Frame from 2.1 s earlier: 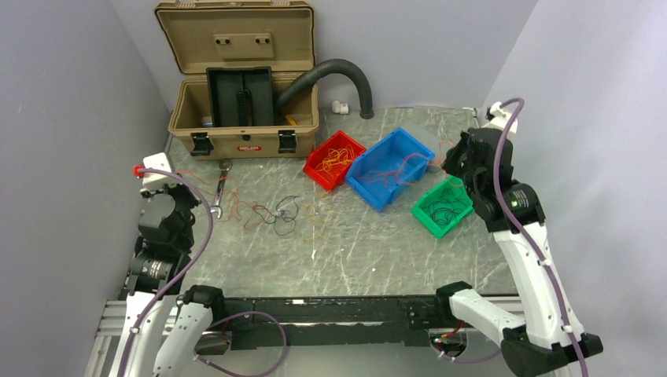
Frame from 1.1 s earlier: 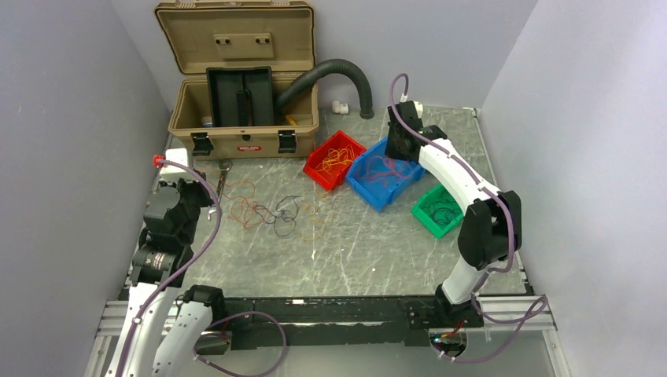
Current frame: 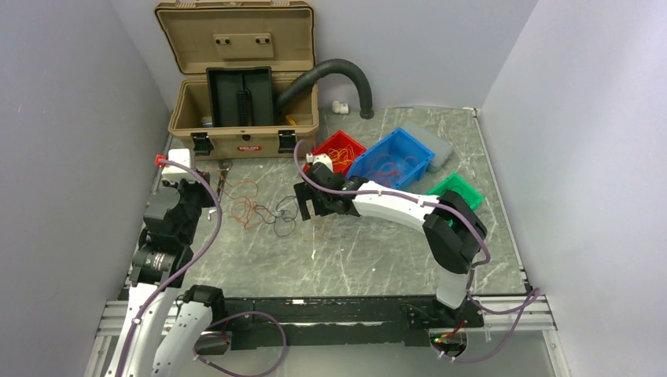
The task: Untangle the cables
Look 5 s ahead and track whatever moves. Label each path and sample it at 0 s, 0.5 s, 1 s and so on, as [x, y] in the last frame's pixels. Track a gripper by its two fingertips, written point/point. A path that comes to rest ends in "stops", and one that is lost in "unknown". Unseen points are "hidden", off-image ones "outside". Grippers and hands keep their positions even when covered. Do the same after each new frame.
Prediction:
yellow cable: [310, 221] [310, 221] [310, 221] [322, 211] [340, 220] [347, 233] [347, 233] [350, 221] [344, 214] [366, 226] [379, 224]
black cable: [279, 215] [279, 215] [279, 215] [281, 218] [298, 224] [307, 227] [307, 227] [288, 223] [262, 213] [248, 214] [252, 210]
orange-red cable: [244, 207] [244, 207] [244, 207] [244, 206] [256, 205] [264, 207] [263, 200] [257, 198] [237, 210] [230, 207] [232, 208]
robot's left gripper: [207, 172]/[207, 172] [207, 172]/[207, 172] [207, 172]/[207, 172] [206, 171]/[206, 171] [232, 179]/[257, 181] [282, 218]/[305, 228] [292, 221]/[312, 227] [282, 218]/[282, 218] [251, 207]/[251, 207] [238, 219]/[238, 219] [244, 209]/[244, 209]
robot's right gripper: [305, 213]/[333, 204] [311, 217]/[331, 209] [325, 212]/[325, 212] [356, 180]/[356, 180] [374, 195]/[374, 195] [369, 224]/[369, 224] [368, 223]/[368, 223] [407, 214]/[407, 214] [421, 211]/[421, 211] [458, 206]/[458, 206] [411, 196]/[411, 196]

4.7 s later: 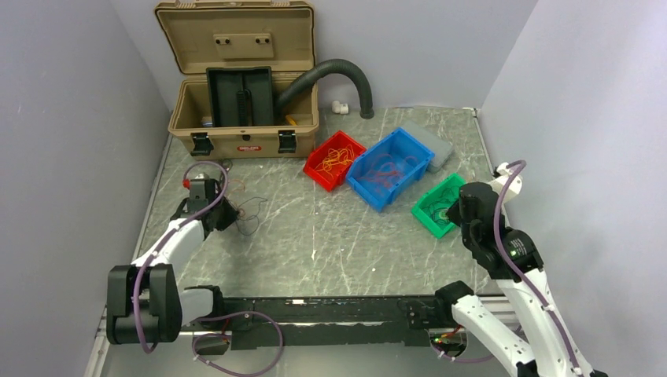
yellow cable: [392, 237] [367, 212] [352, 159] [343, 124] [340, 129] [337, 147] [336, 153] [335, 159] [332, 163] [329, 165] [327, 166]
black cable: [247, 215] [257, 206] [258, 199] [258, 196] [257, 200] [255, 201] [255, 202] [255, 202] [255, 202] [255, 202] [248, 201]
robot's left gripper: [238, 216]/[238, 216] [249, 204]/[249, 204] [245, 192]/[245, 192] [243, 191]/[243, 191] [242, 191]/[242, 191] [241, 191]/[241, 191] [241, 193]/[241, 193] [241, 193]/[241, 193] [241, 193]/[241, 193] [241, 193]/[241, 193] [227, 192]/[227, 192]
robot's right gripper: [457, 202]/[457, 202] [383, 175]/[383, 175] [351, 116]/[351, 116] [352, 92]/[352, 92] [353, 93]/[354, 93] [341, 128]/[341, 128] [332, 165]/[332, 165] [336, 156]/[348, 155] [330, 141]/[351, 141] [323, 150]/[343, 149] [296, 181]/[314, 174]

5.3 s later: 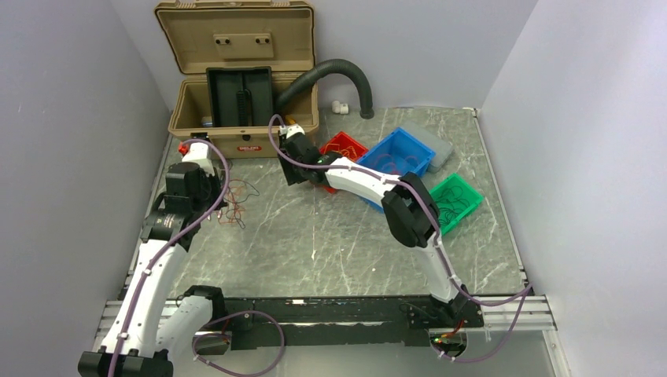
black cable: [239, 199] [239, 199] [239, 199] [242, 200] [252, 202] [271, 207] [296, 213] [307, 217] [318, 219] [330, 220] [337, 219]
orange-red cable: [232, 206] [232, 206] [232, 206] [233, 206] [236, 207] [246, 208] [266, 213] [278, 217] [289, 219] [301, 222] [311, 223]
robot's left gripper: [221, 191]/[221, 191] [221, 191]/[221, 191] [221, 191]/[221, 191] [223, 192]/[223, 192] [237, 194]/[237, 194] [255, 194]/[255, 194] [288, 200]/[288, 200] [300, 200]/[300, 200] [287, 196]/[307, 202] [278, 214]/[301, 217] [293, 214]/[311, 224]
robot's right gripper: [289, 178]/[301, 173] [297, 172]/[297, 172] [322, 151]/[323, 151] [336, 155]/[336, 155] [330, 153]/[346, 152] [323, 161]/[347, 156] [306, 206]/[323, 190] [295, 225]/[311, 210] [312, 220]/[313, 220] [332, 220]/[332, 220] [335, 216]/[335, 215]

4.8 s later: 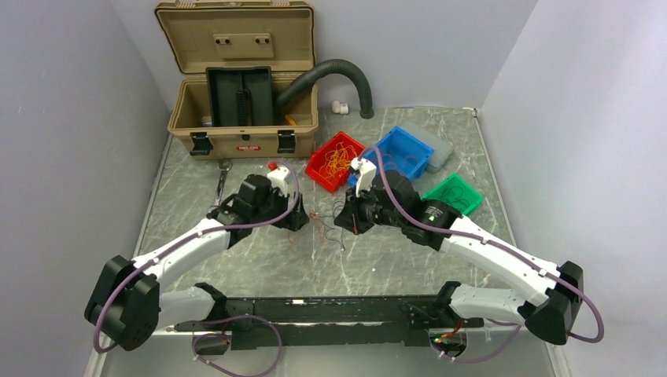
black cable: [337, 221] [339, 217] [338, 215] [411, 207] [436, 210] [442, 212] stops
orange-red cable: [308, 224] [316, 222] [311, 223] [280, 207] [274, 211] [275, 213] [275, 214] [275, 215] [287, 214] [287, 206] [313, 200]
robot's left gripper: [289, 212]/[308, 219] [297, 210]/[313, 223] [315, 216]/[315, 216] [272, 202]/[272, 202] [255, 211]/[255, 211] [265, 208]/[265, 208] [264, 205]/[264, 205] [266, 203]/[266, 203] [283, 198]/[283, 198] [323, 171]/[323, 171] [334, 144]/[334, 144]
robot's right gripper: [336, 221]/[336, 221] [333, 211]/[334, 211] [333, 207]/[333, 207] [411, 182]/[411, 182] [454, 185]/[455, 185] [456, 190]/[456, 191] [454, 203]/[455, 204] [448, 203]/[457, 214] [448, 179]/[469, 203] [395, 178]/[421, 186] [335, 192]/[353, 187]

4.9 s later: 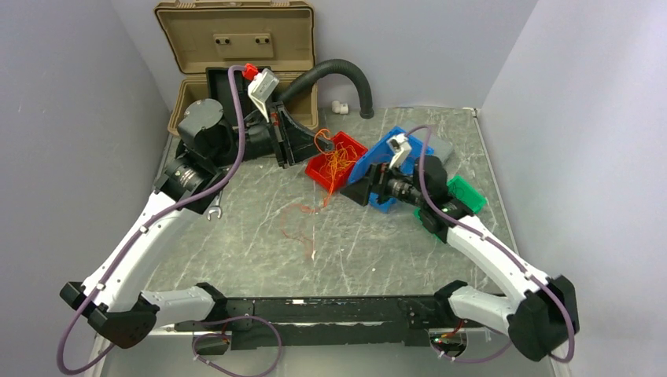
orange-red cable: [314, 198] [310, 215] [293, 249] [295, 252] [298, 254] [298, 255] [298, 255] [300, 258] [306, 261] [311, 264] [325, 233]
robot's left gripper: [334, 144]/[334, 144] [331, 160]/[331, 160] [300, 223]/[300, 223] [271, 227]/[295, 228] [254, 244]/[274, 233] [260, 260]/[274, 249] [265, 254]/[271, 248] [270, 248]/[270, 248] [274, 247]/[274, 247] [277, 246]/[278, 246] [257, 210]/[276, 203]
robot's right gripper: [341, 190]/[358, 185] [328, 208]/[348, 203] [346, 214]/[371, 211] [317, 243]/[343, 232] [299, 229]/[323, 221] [284, 245]/[304, 236] [285, 249]/[292, 244] [290, 254]/[296, 250] [275, 264]/[293, 250] [283, 252]/[283, 252] [310, 218]/[310, 218]

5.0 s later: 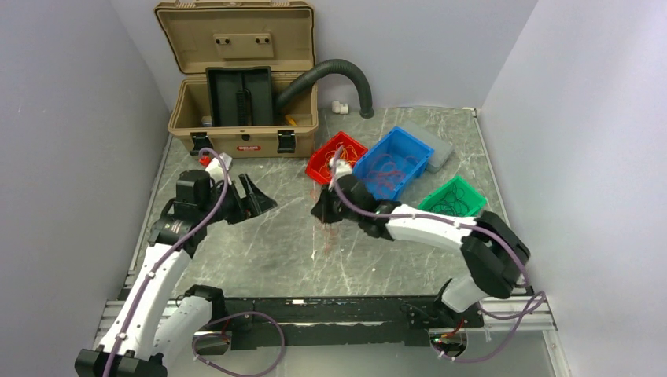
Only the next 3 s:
orange-red cable: [327, 227] [367, 187] [384, 171] stops
robot's left gripper: [256, 209]/[275, 203] [255, 213]/[275, 211] [253, 215]/[274, 213] [244, 216]/[269, 212] [232, 217]/[259, 215] [226, 219]/[253, 214] [209, 203]/[239, 201]
robot's right gripper: [313, 211]/[313, 211] [372, 146]/[372, 146] [385, 158]/[387, 160] [391, 139]/[411, 153] [406, 174]/[432, 180] [413, 193]/[441, 197] [419, 191]/[449, 195]

